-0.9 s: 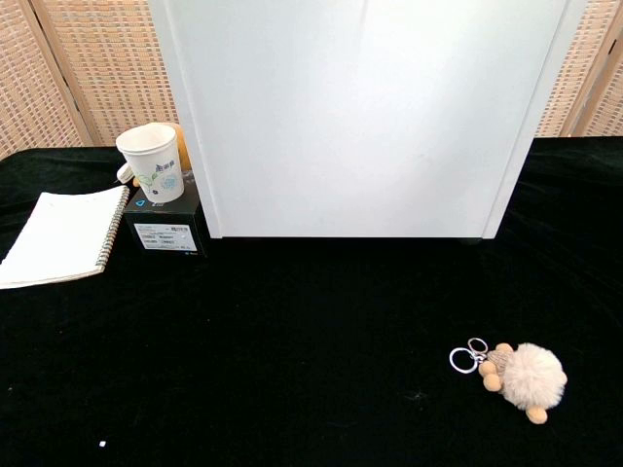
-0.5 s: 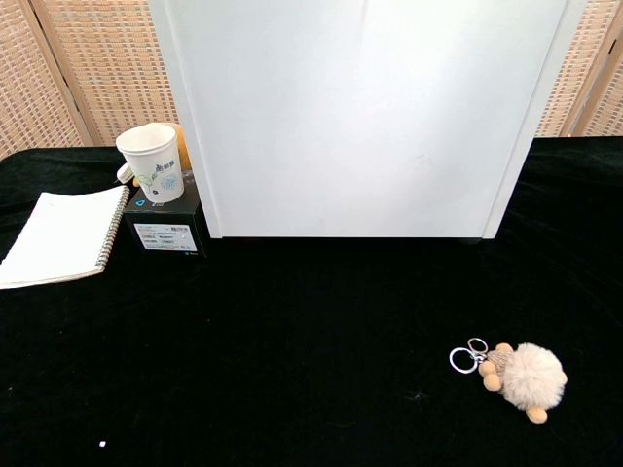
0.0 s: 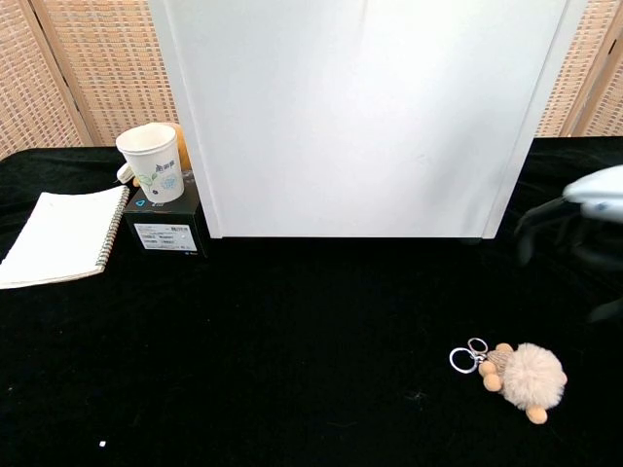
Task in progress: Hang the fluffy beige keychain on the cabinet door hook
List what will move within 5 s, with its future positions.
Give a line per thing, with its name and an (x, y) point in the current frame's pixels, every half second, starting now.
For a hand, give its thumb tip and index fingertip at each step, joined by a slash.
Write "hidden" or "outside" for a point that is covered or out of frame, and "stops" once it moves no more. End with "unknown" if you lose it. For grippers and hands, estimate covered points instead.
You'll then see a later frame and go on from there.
fluffy beige keychain: (520, 377) (520, 377) (520, 377) (520, 377) (520, 377) (520, 377) (520, 377) (502, 365) (450, 325) (470, 231) (468, 75)
white and black robot hand: (591, 317)/(524, 261) (484, 335)/(462, 312) (464, 354)/(446, 337) (455, 359)/(439, 344) (455, 359)/(443, 347) (458, 357)/(452, 350) (455, 355)/(451, 350) (448, 324)/(444, 318) (463, 270)/(459, 265) (491, 148)/(485, 141) outside

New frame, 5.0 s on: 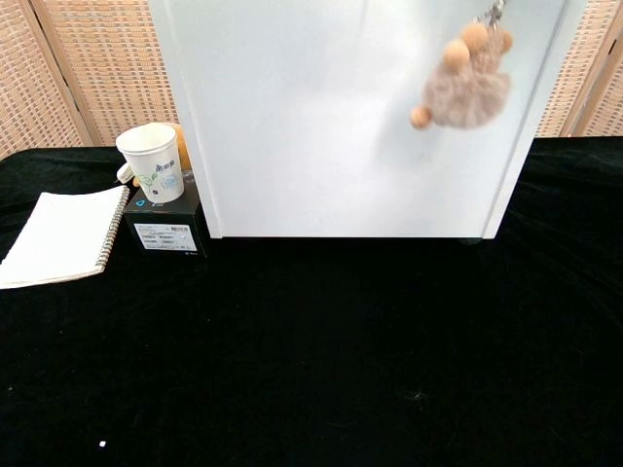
fluffy beige keychain: (468, 75) (427, 53) (386, 43) (368, 43) (359, 50) (360, 51) (360, 53) (359, 71) (363, 82) stops

